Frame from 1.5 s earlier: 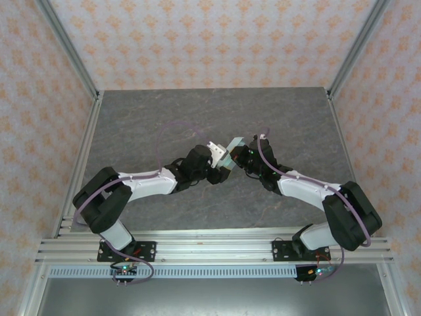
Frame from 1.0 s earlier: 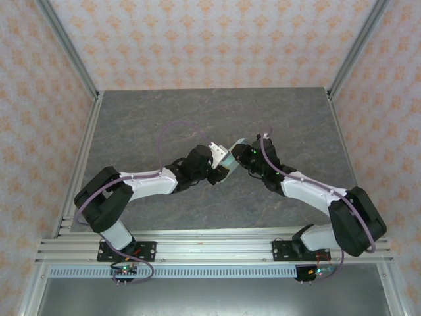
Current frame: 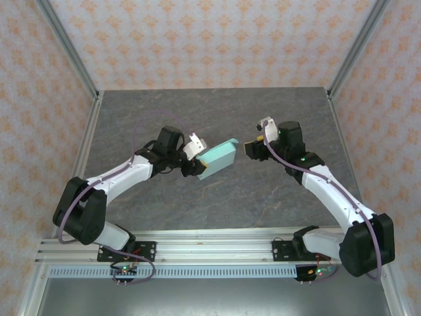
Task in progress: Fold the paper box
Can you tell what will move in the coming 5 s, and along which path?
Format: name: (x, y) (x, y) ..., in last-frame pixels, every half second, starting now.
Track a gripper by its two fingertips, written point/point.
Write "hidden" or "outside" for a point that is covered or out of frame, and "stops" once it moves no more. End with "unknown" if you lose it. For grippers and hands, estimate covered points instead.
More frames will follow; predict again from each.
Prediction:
robot's right gripper: (247, 144)/(258, 139) (246, 153)/(254, 145) (244, 160)/(248, 154) (244, 155)/(244, 155) stops

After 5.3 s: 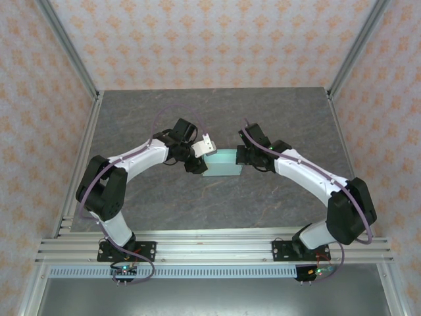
robot's left gripper: (203, 158)/(206, 168) (203, 158)/(207, 167) (202, 154)/(208, 164) (199, 151)/(206, 164) (196, 148)/(202, 154) (202, 150)/(203, 151) (205, 149)/(205, 149) (208, 147)/(208, 147) (206, 148)/(206, 148) stops

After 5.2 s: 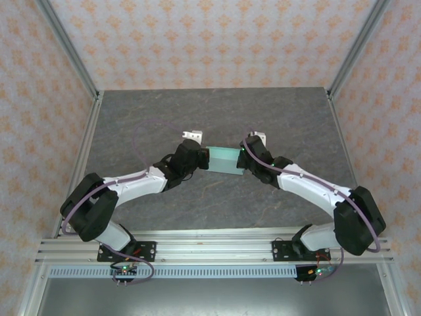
robot's left gripper: (206, 151)/(207, 151) (206, 152)/(206, 152) (206, 152)/(206, 152) (206, 153)/(206, 153) (206, 154)/(206, 154) (206, 154)/(206, 154) (206, 154)/(206, 154) (206, 155)/(206, 155) (205, 156)/(207, 156) (200, 158)/(207, 159) (201, 160)/(210, 162)
robot's right gripper: (246, 155)/(246, 155) (246, 155)/(246, 155) (246, 156)/(246, 156) (242, 158)/(248, 158) (240, 150)/(252, 152) (246, 144)/(258, 148) (244, 150)/(253, 154) (244, 151)/(250, 155) stops

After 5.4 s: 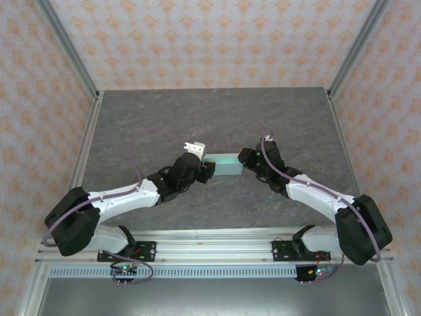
robot's left gripper: (200, 159)/(212, 162) (191, 150)/(204, 152) (194, 153)/(205, 153) (197, 154)/(205, 155) (198, 156)/(205, 156) (199, 157)/(205, 157) (199, 158)/(205, 158) (199, 159)/(205, 160) (202, 161)/(207, 161) (204, 160)/(207, 159) (202, 159)/(208, 158)

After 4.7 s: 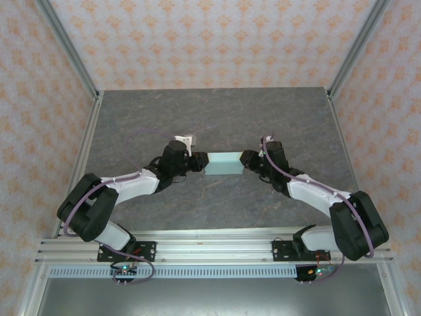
robot's left gripper: (203, 159)/(208, 159) (202, 159)/(208, 158) (204, 160)/(209, 159) (204, 160)/(209, 159) (204, 156)/(209, 156) (204, 157)/(209, 156) (204, 156)/(209, 156) (199, 156)/(209, 155) (195, 153)/(207, 152) (197, 158)/(209, 157) (203, 158)/(211, 157)

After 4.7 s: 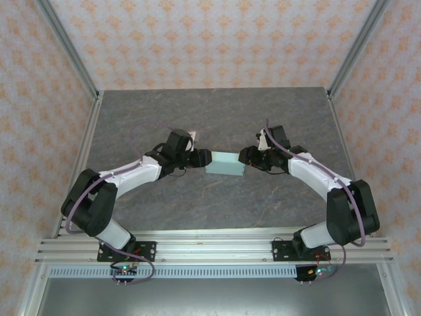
mint green paper box: (225, 163) (225, 163) (224, 158) (223, 152) (223, 152) (224, 153) (223, 155) (221, 160) (221, 161) (221, 160) (222, 146)
robot's left gripper: (200, 158)/(210, 157) (204, 158)/(211, 158) (204, 158)/(211, 157) (203, 148)/(210, 147) (202, 149)/(209, 148) (203, 152)/(211, 151) (202, 159)/(210, 159) (194, 164)/(205, 164) (199, 161)/(209, 161) (202, 161)/(210, 160) (202, 148)/(210, 147)
robot's right gripper: (240, 159)/(249, 162) (241, 159)/(247, 161) (241, 157)/(246, 159) (238, 147)/(243, 149) (238, 148)/(242, 149) (239, 152)/(243, 153) (237, 158)/(242, 159) (246, 165)/(255, 166) (238, 160)/(246, 163) (235, 158)/(240, 160) (235, 145)/(239, 146)

